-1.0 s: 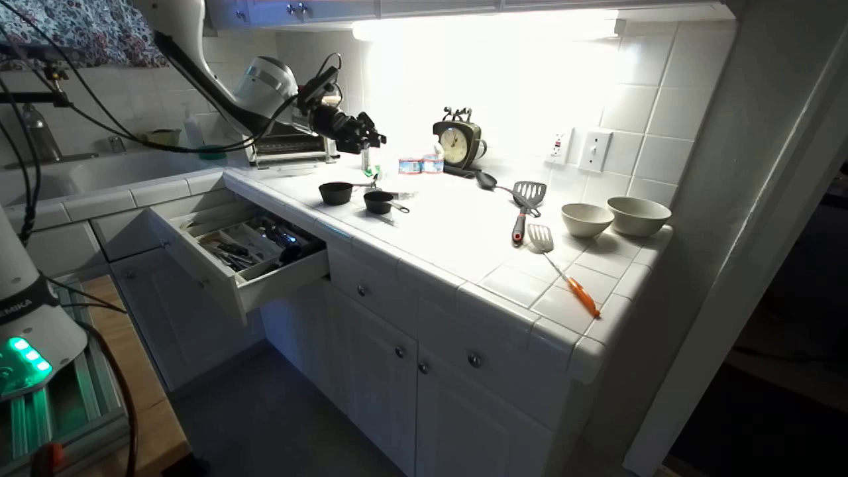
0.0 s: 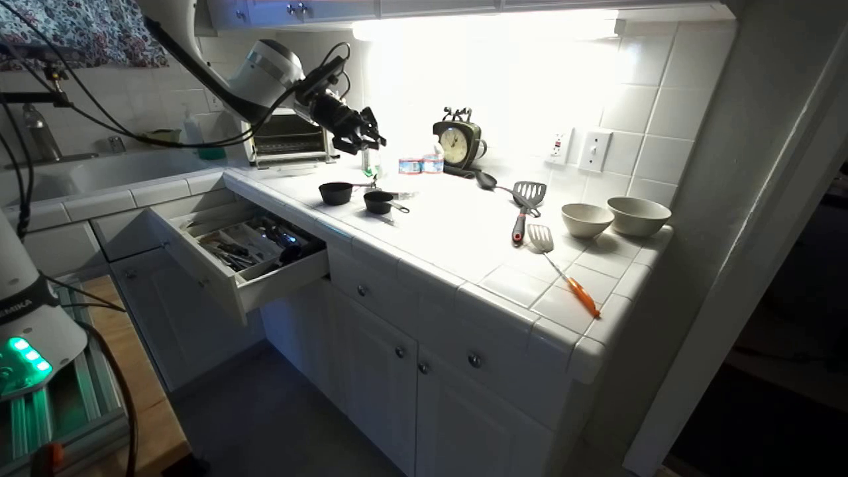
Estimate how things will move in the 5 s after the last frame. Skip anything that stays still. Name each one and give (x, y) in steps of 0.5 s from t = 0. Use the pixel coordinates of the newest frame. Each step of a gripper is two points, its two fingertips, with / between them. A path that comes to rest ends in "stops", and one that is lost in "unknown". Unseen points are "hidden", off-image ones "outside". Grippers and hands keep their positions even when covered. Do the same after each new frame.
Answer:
gripper: (385, 142)/(381, 147) (382, 163)/(376, 167) (378, 180)/(371, 184) (376, 191)/(369, 193) (375, 197)/(369, 199) (373, 207)/(367, 209) (373, 214)/(367, 216) (374, 219)/(367, 221) (374, 221)/(368, 223) (377, 222)/(371, 224) (383, 219)/(368, 223)

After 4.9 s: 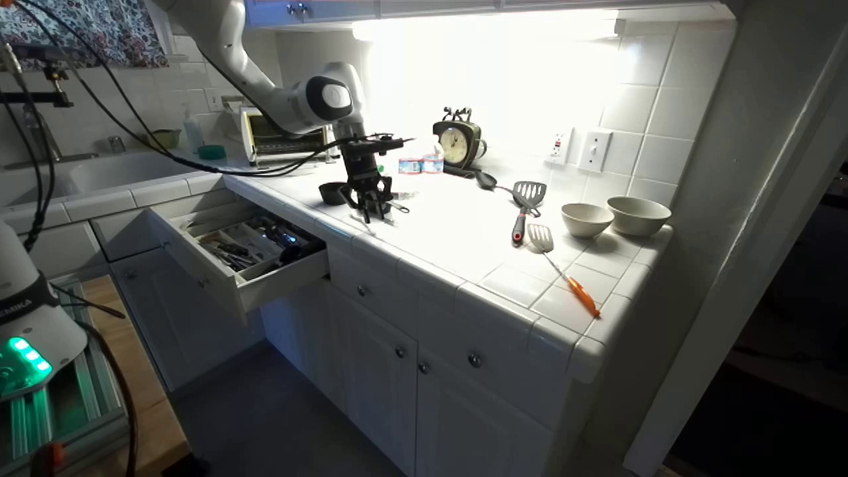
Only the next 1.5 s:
gripper: (382, 220)/(369, 223) (383, 209)/(354, 216) (365, 185)/(329, 186) (353, 175)/(320, 172)

